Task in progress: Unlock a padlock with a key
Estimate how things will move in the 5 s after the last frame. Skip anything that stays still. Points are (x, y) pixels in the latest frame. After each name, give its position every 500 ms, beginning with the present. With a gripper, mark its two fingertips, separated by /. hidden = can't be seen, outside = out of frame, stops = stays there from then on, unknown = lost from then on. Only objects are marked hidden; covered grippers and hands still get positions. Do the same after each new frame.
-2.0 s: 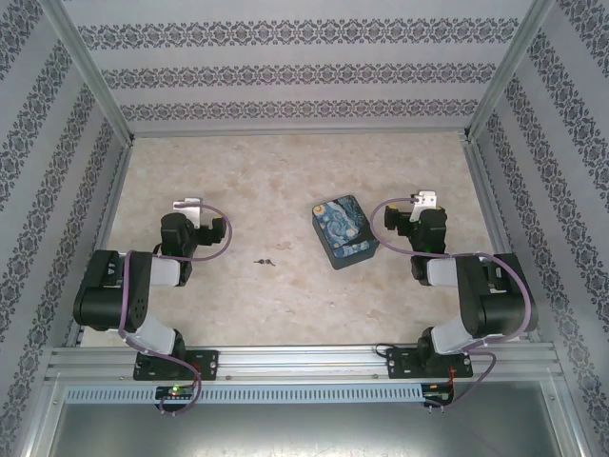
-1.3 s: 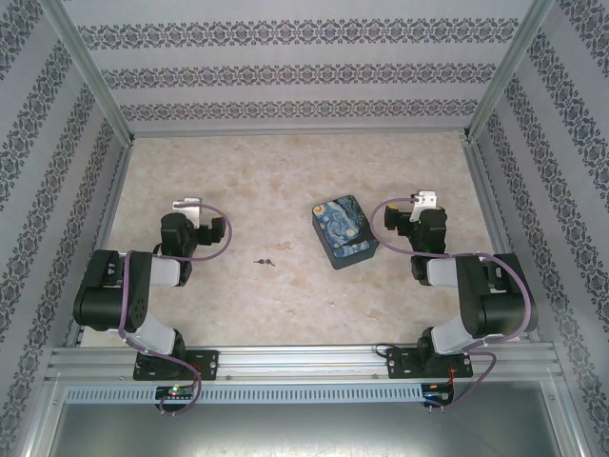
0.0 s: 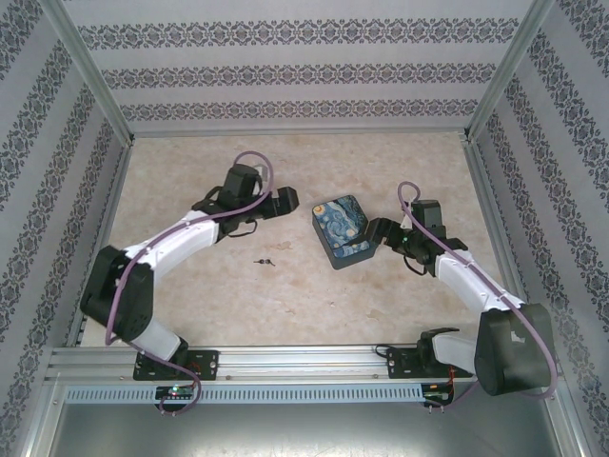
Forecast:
blue Starry Night tin box: (344, 231) (342, 225) (340, 218) (337, 213) (332, 209) (326, 205) (316, 204) (309, 206) stops
small blue padlock: hidden hidden hidden hidden hidden (324, 229) (314, 228) (307, 230) (306, 231) hidden hidden
robot's left gripper: (269, 204)/(296, 197) (306, 215)/(332, 206) (328, 204)/(352, 193) (299, 170)/(321, 155) (261, 179)/(282, 162) (284, 199)/(306, 185) (286, 201)/(308, 188) (282, 205)/(304, 192) (278, 210)/(301, 196) (262, 199)/(283, 183) (237, 206)/(257, 187)
robot's right gripper: (371, 227)/(394, 237) (361, 231)/(383, 240) (351, 237)/(371, 244) (310, 236)/(331, 240) (297, 208)/(317, 212) (340, 194)/(360, 204) (327, 192)/(348, 201) (317, 194)/(338, 202) (314, 194)/(336, 203) (321, 197)/(344, 203) (265, 245)/(280, 238)

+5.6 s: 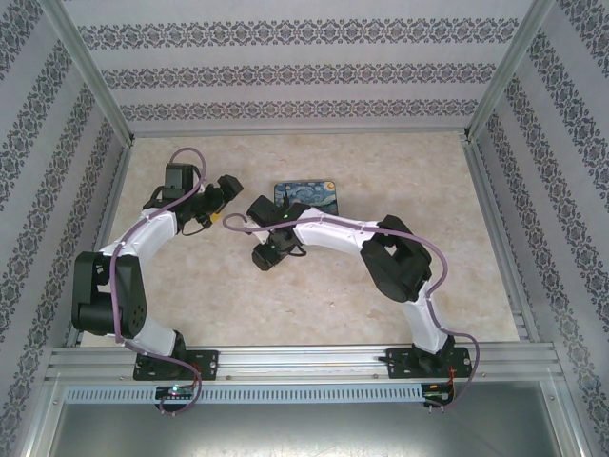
robot's left gripper: (223, 208)/(242, 187) (223, 210)/(240, 188) (222, 211)/(239, 189) (226, 219)/(242, 196) (266, 222)/(281, 203) (302, 224)/(313, 212) (315, 221)/(325, 212) (319, 220)/(324, 215) (321, 218)/(321, 218) (322, 207)/(322, 207) (324, 183)/(324, 183)
robot's right gripper: (260, 261)/(271, 252) (262, 264)/(271, 255) (265, 259)/(266, 258) (273, 263)/(274, 263) (293, 244)/(294, 244) (315, 235)/(315, 235) (317, 233)/(317, 233) (317, 232)/(317, 232) (317, 233)/(318, 233) (338, 208)/(348, 212) (335, 192)/(340, 197)

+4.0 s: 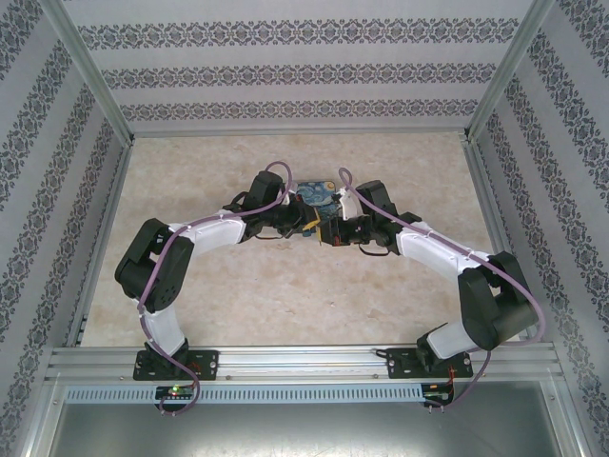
small metal keys on a ring: hidden hidden (325, 192) (324, 185) (324, 188) (320, 204) (313, 219) hidden hidden hidden hidden
robot's left gripper: (321, 218)/(321, 218) (322, 207)/(322, 207) (324, 183)/(324, 183) (322, 178)/(322, 178) (322, 178)/(322, 178) (309, 191)/(318, 181) (307, 202)/(318, 188) (310, 211)/(319, 198) (316, 212)/(323, 202) (320, 213)/(324, 208) (322, 210)/(322, 210)
robot's right gripper: (317, 233)/(318, 233) (338, 207)/(348, 212) (335, 191)/(339, 197) (323, 190)/(326, 194) (320, 191)/(321, 191) (323, 203)/(323, 204) (318, 214)/(318, 214) stops

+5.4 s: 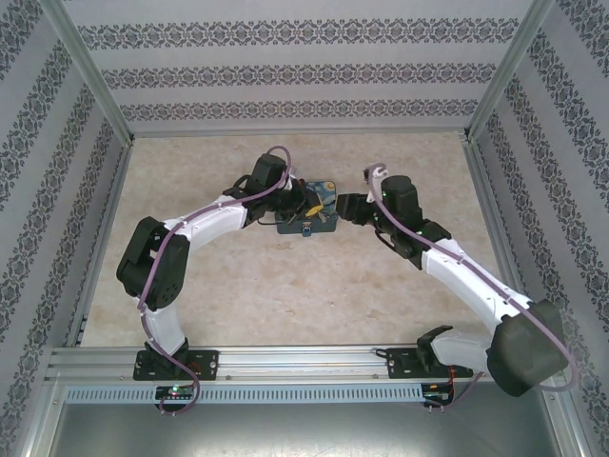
small metal keys on a ring: (322, 215) (322, 198) (322, 180) (322, 179) (320, 178) (319, 178) (319, 180) (320, 181) (320, 185) stops
robot's left gripper: (324, 203)/(324, 203) (323, 184)/(323, 184) (320, 171)/(320, 171) (320, 169)/(320, 169) (320, 169)/(320, 169) (321, 170)/(321, 170) (321, 171)/(321, 171) (321, 173)/(321, 173) (315, 181)/(319, 173) (317, 184)/(320, 177) (322, 183)/(324, 178)
robot's right gripper: (337, 197)/(351, 196) (336, 190)/(343, 197) (329, 179)/(332, 186) (325, 176)/(326, 181) (321, 177)/(322, 180) (320, 178)/(321, 180) (318, 181)/(318, 183) (320, 184)/(320, 185) (324, 188)/(324, 188) stops

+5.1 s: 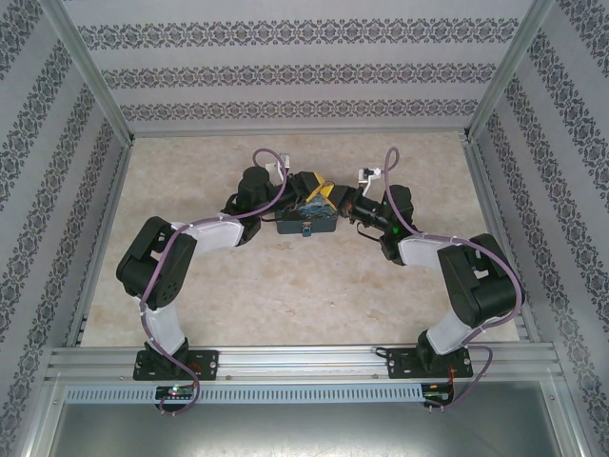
robot's left gripper: (322, 184)/(325, 179) (324, 185)/(325, 181) (326, 182)/(326, 182) (323, 183)/(323, 183) (323, 185)/(323, 185) (325, 186)/(325, 186) (325, 186)/(325, 186) (325, 186)/(325, 186) (325, 186)/(325, 186) (324, 186)/(324, 186) (310, 198)/(316, 187)
robot's right gripper: (322, 189)/(323, 189) (322, 189)/(322, 190) (322, 188)/(323, 193) (333, 191)/(335, 197) (328, 189)/(330, 195) (323, 192)/(324, 195) (321, 194)/(322, 197) (322, 195)/(322, 197) (323, 194)/(323, 196) (323, 195)/(323, 195) (331, 193)/(332, 193)

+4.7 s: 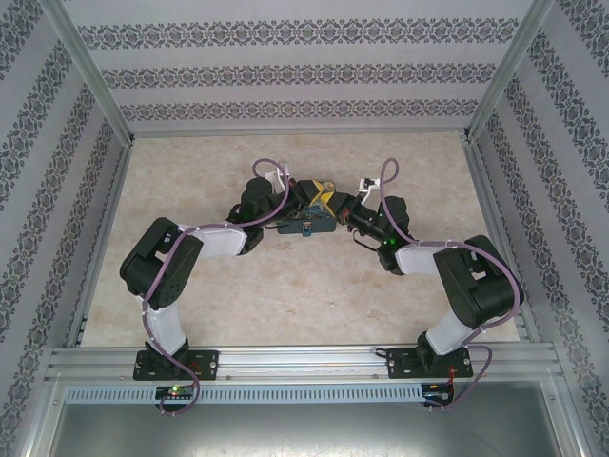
robot's left gripper: (323, 186)/(324, 186) (301, 204)/(313, 194) (296, 234)/(314, 234) (297, 239)/(315, 241) (303, 230)/(319, 234) (305, 226)/(322, 231) (314, 225)/(330, 229) (316, 223)/(331, 223) (315, 220)/(327, 217) stops

